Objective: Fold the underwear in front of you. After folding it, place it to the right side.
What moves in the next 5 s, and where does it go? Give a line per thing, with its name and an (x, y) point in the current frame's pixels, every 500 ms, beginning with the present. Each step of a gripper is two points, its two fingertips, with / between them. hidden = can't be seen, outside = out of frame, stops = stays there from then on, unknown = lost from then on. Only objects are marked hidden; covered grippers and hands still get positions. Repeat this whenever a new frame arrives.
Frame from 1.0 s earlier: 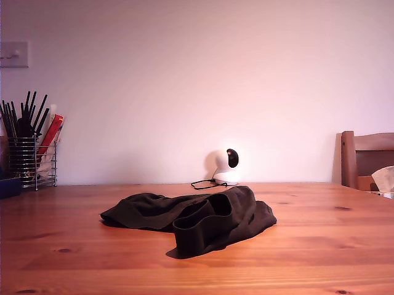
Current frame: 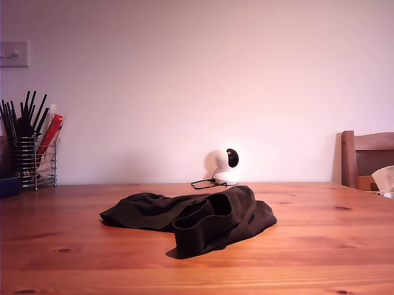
robot's left gripper: outside outside outside (71, 142)/(71, 142) (141, 173)/(141, 173) (166, 203)/(166, 203) (162, 222)/(162, 222) stops
robot's right gripper: outside outside (356, 69)/(357, 69) (271, 124)/(274, 128) (220, 151)/(237, 165) (215, 182)/(233, 193) (217, 185)/(236, 195) (211, 231)/(232, 240) (202, 210)/(225, 227) (197, 203)/(219, 220) (204, 237)/(220, 248)

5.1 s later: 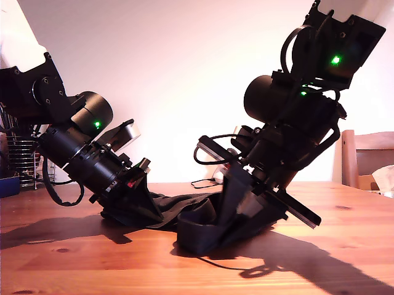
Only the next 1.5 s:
dark gray underwear: (197, 218) (212, 217) (226, 216) (226, 214)
robot's right gripper: (209, 242)/(217, 247) (248, 229)/(250, 230) (304, 229)/(305, 228) (300, 209)/(301, 208)

